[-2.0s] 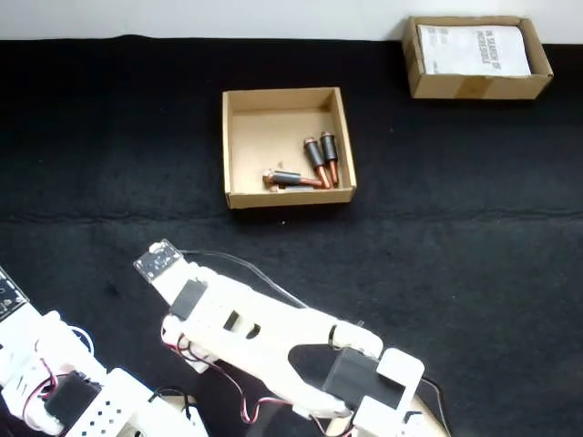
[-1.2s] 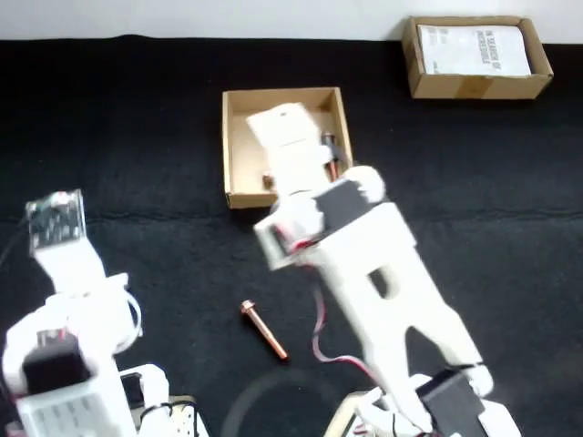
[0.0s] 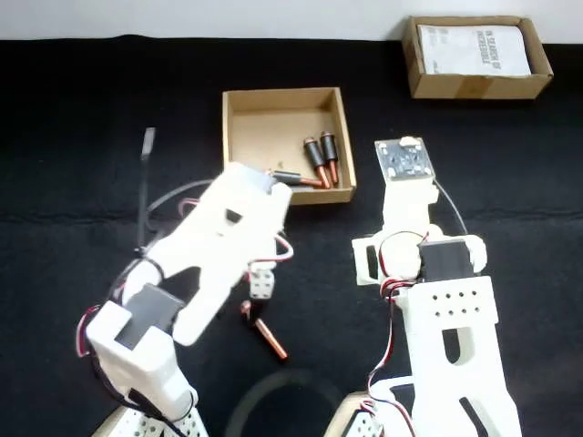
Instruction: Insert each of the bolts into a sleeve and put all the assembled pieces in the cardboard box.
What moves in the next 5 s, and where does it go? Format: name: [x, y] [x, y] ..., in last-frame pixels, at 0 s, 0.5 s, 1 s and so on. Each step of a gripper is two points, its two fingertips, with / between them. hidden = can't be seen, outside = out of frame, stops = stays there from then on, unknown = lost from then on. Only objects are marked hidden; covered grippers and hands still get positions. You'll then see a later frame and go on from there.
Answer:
copper bolt: [263, 330] [274, 325] [290, 319] [300, 316] [297, 314] [289, 308] [281, 291] [275, 224] [255, 221] [269, 186] [305, 194]
black sleeve: hidden hidden hidden hidden hidden hidden hidden [324, 243] [319, 241] [313, 235] [312, 233]
left gripper: [246, 287]/[251, 323] [244, 311]/[265, 332] [250, 316]/[279, 328] [274, 303]/[298, 315] [285, 301]/[306, 310] [283, 294]/[301, 300] [280, 275]/[294, 278] [268, 206]/[284, 208] [243, 200]/[260, 203] [252, 172]/[276, 172] [287, 180]/[312, 184]
right gripper: [379, 269]/[408, 265] [376, 274]/[404, 270] [375, 280]/[398, 275] [375, 281]/[394, 276] [374, 276]/[392, 270] [370, 262]/[388, 256] [358, 250]/[378, 245] [319, 251]/[342, 243] [306, 247]/[329, 240] [301, 240]/[323, 232] [300, 239]/[322, 230]

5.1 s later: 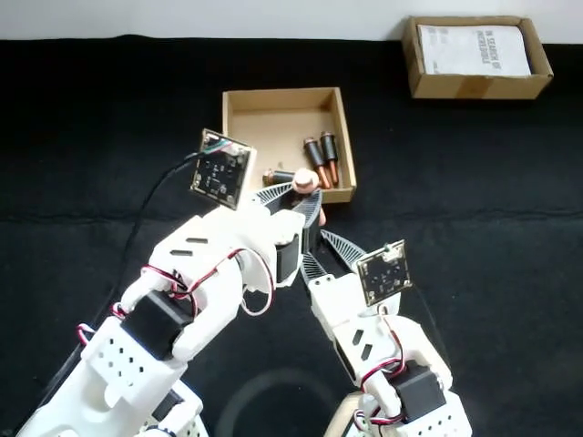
copper bolt: [312, 198] [313, 201] [313, 201] [312, 216] [310, 230] [312, 236] [308, 209] [307, 185] [307, 164] [305, 150] [302, 159]
black sleeve: [312, 233] [312, 233] [312, 233] [312, 235] [312, 237] [312, 237] [308, 210] hidden hidden hidden hidden
left gripper: [294, 184]/[320, 189] [295, 184]/[321, 191] [295, 184]/[321, 191] [297, 198]/[321, 207] [299, 213]/[321, 222] [271, 238]/[321, 270] [220, 267]/[238, 277] [190, 264]/[198, 267] [165, 253]/[173, 255] [144, 242]/[151, 244] [143, 245]/[151, 247]
right gripper: [300, 239]/[322, 230] [300, 239]/[322, 230] [300, 239]/[322, 230] [299, 239]/[322, 231] [299, 239]/[322, 232] [299, 236]/[322, 228] [294, 210]/[317, 202] [295, 185]/[316, 179] [297, 162]/[316, 157] [297, 147]/[314, 142] [300, 138]/[318, 133]

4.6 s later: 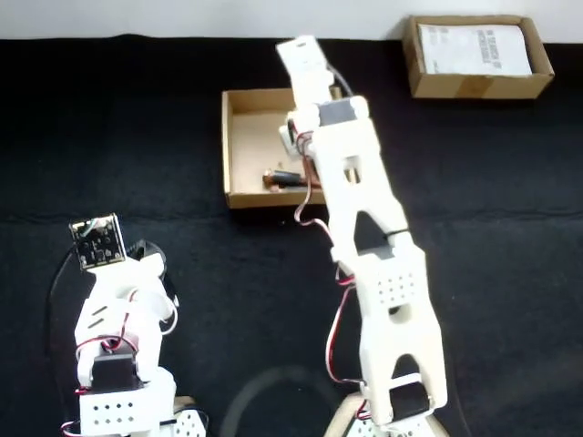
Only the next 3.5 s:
copper bolt: [303, 152] [302, 161] [301, 166] stops
left gripper: [142, 240]/[149, 243] [144, 246]/[151, 248] [146, 253]/[154, 255] [151, 263]/[158, 265] [154, 276]/[162, 279] [154, 302]/[162, 303] [155, 310]/[163, 310] [155, 310]/[163, 310]
right gripper: [294, 150]/[312, 145] [301, 135]/[320, 130] [314, 153]/[331, 147] [335, 218]/[347, 213] [359, 277]/[367, 272] [389, 307]/[398, 306] [388, 328]/[396, 327] [389, 329]/[397, 328]

